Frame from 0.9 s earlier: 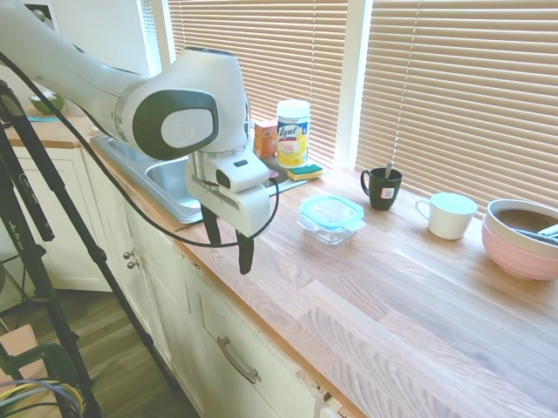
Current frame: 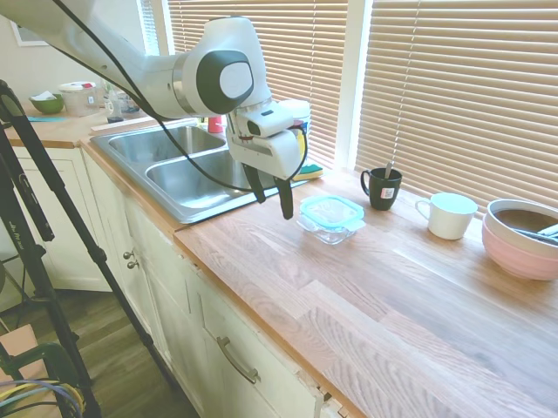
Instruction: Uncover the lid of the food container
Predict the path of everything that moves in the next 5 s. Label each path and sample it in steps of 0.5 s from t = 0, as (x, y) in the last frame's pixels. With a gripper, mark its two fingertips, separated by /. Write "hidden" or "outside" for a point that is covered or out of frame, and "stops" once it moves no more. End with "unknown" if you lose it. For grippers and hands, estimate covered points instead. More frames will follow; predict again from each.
gripper: (285, 213)/(263, 201) (306, 178)/(286, 176) (310, 171)/(292, 177) (312, 180)/(296, 194) (309, 186)/(295, 207) (307, 186)/(296, 210) (315, 182)/(305, 206) (320, 183)/(311, 203) (314, 188)/(310, 199) (312, 192)/(312, 193) (319, 182)/(319, 182)

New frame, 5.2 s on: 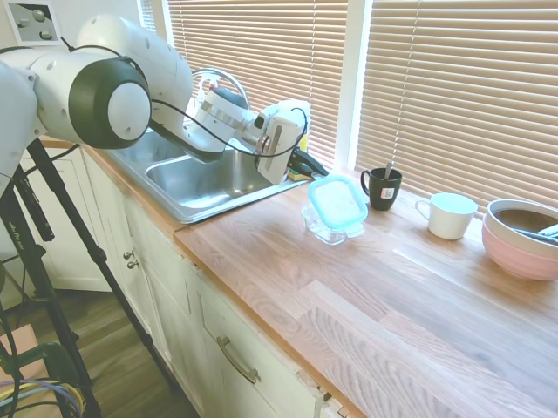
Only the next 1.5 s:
clear lid with blue rim: (337, 203) (341, 191) (363, 209) (390, 234)
gripper: (323, 174)/(323, 174) (339, 155)/(339, 155) (361, 168)/(361, 168) (400, 168)/(400, 168)

